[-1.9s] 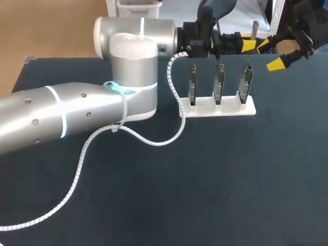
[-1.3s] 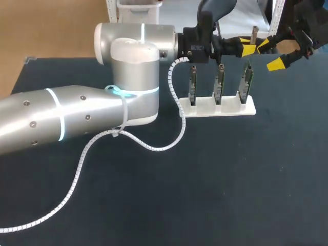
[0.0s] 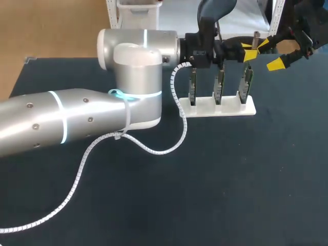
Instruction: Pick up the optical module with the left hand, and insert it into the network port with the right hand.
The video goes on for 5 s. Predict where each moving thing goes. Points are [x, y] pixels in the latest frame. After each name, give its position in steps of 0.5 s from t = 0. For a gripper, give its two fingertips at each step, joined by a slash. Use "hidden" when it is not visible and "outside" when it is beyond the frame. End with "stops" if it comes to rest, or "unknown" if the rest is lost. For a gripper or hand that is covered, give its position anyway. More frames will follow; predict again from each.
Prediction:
robot's left gripper: [254, 51]/[255, 53] [256, 52]/[257, 54] [255, 51]/[256, 54] [255, 51]/[256, 54] [255, 51]/[256, 54] [255, 51]/[256, 54] [255, 51]/[256, 54] [255, 51]/[256, 54] [255, 49]/[257, 56] [251, 44]/[257, 62] [243, 51]/[252, 69]
robot's right gripper: [267, 67]/[258, 51] [267, 67]/[258, 51] [268, 58]/[261, 42] [267, 43]/[260, 27] [261, 44]/[253, 27] [259, 44]/[250, 27] [259, 43]/[251, 27] [256, 39]/[252, 30] [255, 37]/[253, 34] stops

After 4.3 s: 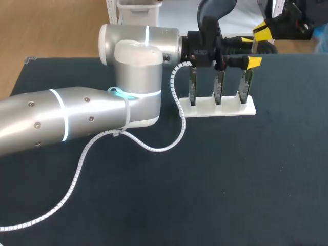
small silver optical module: [255, 43] [256, 42] [257, 42] [257, 41] [257, 41] [257, 42] [257, 45] [256, 50] [255, 54] [253, 58] [253, 58]
robot's left gripper: [253, 46]/[259, 60] [246, 47]/[254, 65] [238, 56]/[247, 72] [239, 61]/[246, 78] [239, 62]/[246, 79] stops
robot's right gripper: [255, 37]/[253, 34] [255, 36]/[254, 33] [256, 35]/[255, 32] [256, 35]/[255, 32] [256, 36]/[255, 33] [256, 35]/[255, 33] [257, 39]/[255, 36] [256, 45]/[255, 43] [255, 51]/[254, 48] [251, 54]/[251, 51] [249, 54]/[248, 51]

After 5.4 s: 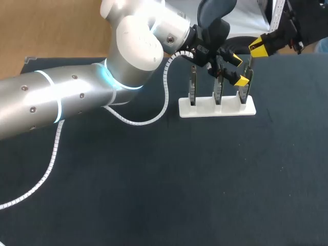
robot's right gripper: [251, 53]/[250, 49] [253, 53]/[252, 50] [251, 56]/[250, 52] [250, 55]/[249, 51] [251, 55]/[249, 52] [251, 54]/[250, 51] [251, 55]/[250, 52] [251, 54]/[250, 51] [251, 55]/[250, 51] [250, 57]/[249, 54] [251, 60]/[248, 53]

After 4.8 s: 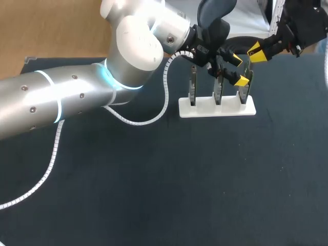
small silver optical module: [250, 63] [250, 63] [251, 63] [251, 63] [251, 63] [250, 66] [249, 70] [249, 72] stops
robot's right gripper: [250, 58]/[249, 55] [254, 60]/[248, 44] [260, 55]/[252, 39] [254, 46]/[253, 44] [252, 49]/[252, 49] [251, 53]/[251, 53] [250, 59]/[250, 59] [250, 62]/[250, 61] stops

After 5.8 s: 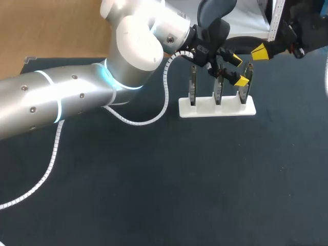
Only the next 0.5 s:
robot's left gripper: [240, 64]/[246, 82] [241, 48]/[247, 68]
robot's right gripper: [252, 55]/[252, 55] [257, 49]/[257, 49]

